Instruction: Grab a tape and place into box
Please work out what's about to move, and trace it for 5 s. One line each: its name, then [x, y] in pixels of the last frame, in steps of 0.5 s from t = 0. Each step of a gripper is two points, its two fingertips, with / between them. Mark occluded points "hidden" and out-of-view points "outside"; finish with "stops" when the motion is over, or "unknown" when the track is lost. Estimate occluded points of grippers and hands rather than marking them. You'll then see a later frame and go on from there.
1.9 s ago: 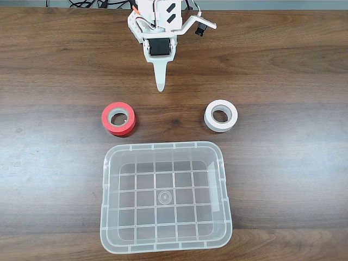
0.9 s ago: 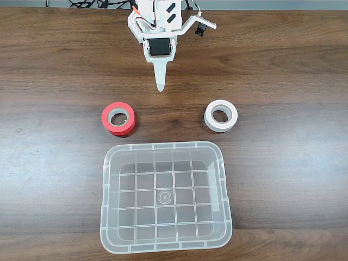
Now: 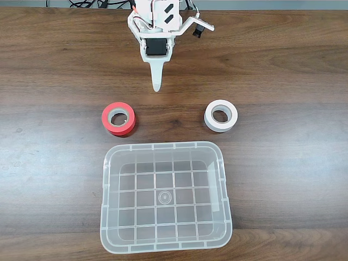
red tape roll: [119, 119] [119, 119] [119, 119] [119, 119] [119, 119] [119, 119] [113, 118] [110, 111] [110, 100] [124, 106] [141, 142]
gripper: [155, 93]/[155, 93] [127, 89]/[127, 89] [122, 81]/[122, 81] [111, 88]/[111, 89] [113, 97]/[113, 97] [113, 98]/[109, 110] [114, 107]/[111, 119] [113, 108]/[113, 111] [114, 89]/[113, 92] [122, 63]/[122, 65] [149, 138]/[150, 141]

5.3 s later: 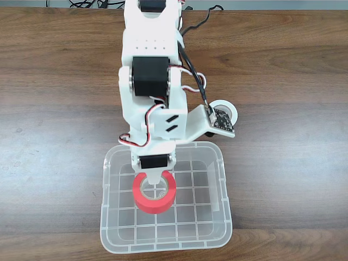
red tape roll: [154, 191] [170, 201] [166, 203] stops
gripper: [153, 174]/[153, 178] [167, 185]/[168, 189] [167, 187]/[169, 198] [173, 151]/[175, 157] [172, 53]/[172, 54] [163, 46]/[163, 46] [163, 85]/[163, 86] [157, 92]/[157, 92] stops

